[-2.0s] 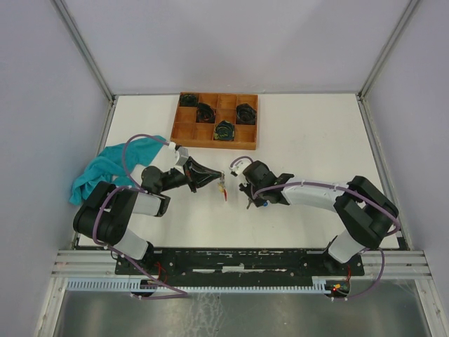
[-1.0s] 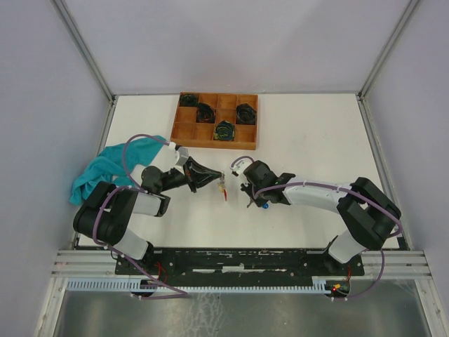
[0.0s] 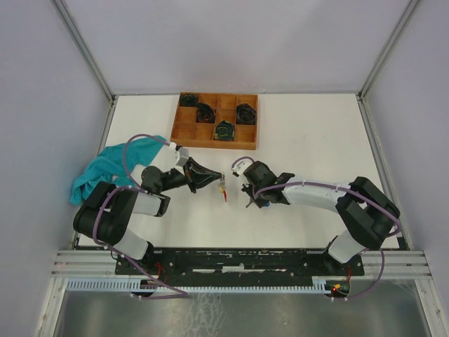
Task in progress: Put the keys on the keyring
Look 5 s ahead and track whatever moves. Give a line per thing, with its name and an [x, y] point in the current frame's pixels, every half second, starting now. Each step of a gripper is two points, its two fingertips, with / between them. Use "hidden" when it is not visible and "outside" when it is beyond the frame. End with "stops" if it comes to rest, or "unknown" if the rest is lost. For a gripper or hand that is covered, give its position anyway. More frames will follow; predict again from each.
keyring with red and yellow tagged keys: [223, 187] [223, 190] [223, 195] [223, 200] [224, 201] stops
key with blue tag: [257, 203] [251, 194] [243, 189] [238, 188] [235, 190] [232, 192] stops
robot's left gripper: [221, 175]/[221, 175] [222, 177]/[222, 177] [223, 182]/[223, 182] [224, 187]/[224, 187] [224, 188]/[224, 188] [225, 189]/[225, 189] stops
robot's right gripper: [257, 199]/[257, 199] [251, 189]/[251, 189] [243, 188]/[243, 188] [235, 185]/[235, 185] [233, 187]/[233, 187] [232, 190]/[232, 190] stops

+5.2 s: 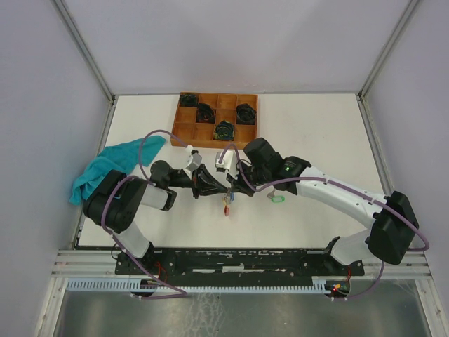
robot's right gripper: [231, 190]/[231, 190] [231, 191]/[231, 191] [230, 190]/[231, 187] [236, 188]/[237, 181] [233, 188]/[234, 184] [233, 186]/[233, 186] stops

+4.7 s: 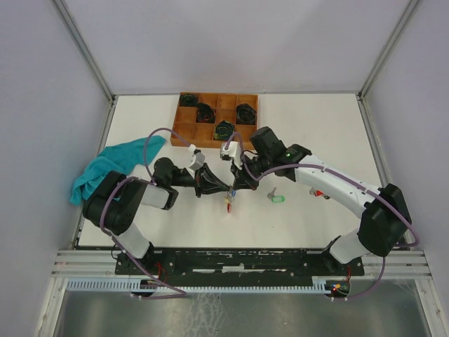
key with blue tag: [233, 194] [234, 194] [234, 194] [235, 194] [238, 198] [251, 206] [267, 209] stops
robot's right gripper: [233, 188]/[233, 188] [233, 188]/[233, 188] [234, 188]/[234, 188] [235, 189]/[235, 189] [237, 192]/[238, 187] [243, 192]/[245, 187] [248, 195]/[252, 190] [238, 186]/[240, 181] [237, 191]/[239, 185] [237, 189]/[238, 183] [234, 186]/[235, 182]

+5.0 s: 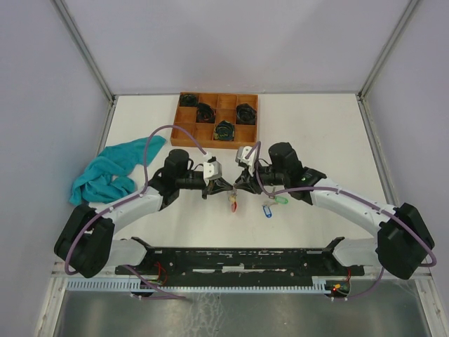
robot's right gripper: [234, 186]/[235, 182] [234, 184]/[234, 184] [234, 184]/[234, 184] [233, 183]/[233, 183] [246, 186]/[249, 181] [260, 199]/[266, 196] [261, 201]/[267, 198] [261, 201]/[271, 201] [262, 203]/[270, 205] [264, 203]/[268, 203] [264, 201]/[264, 201]

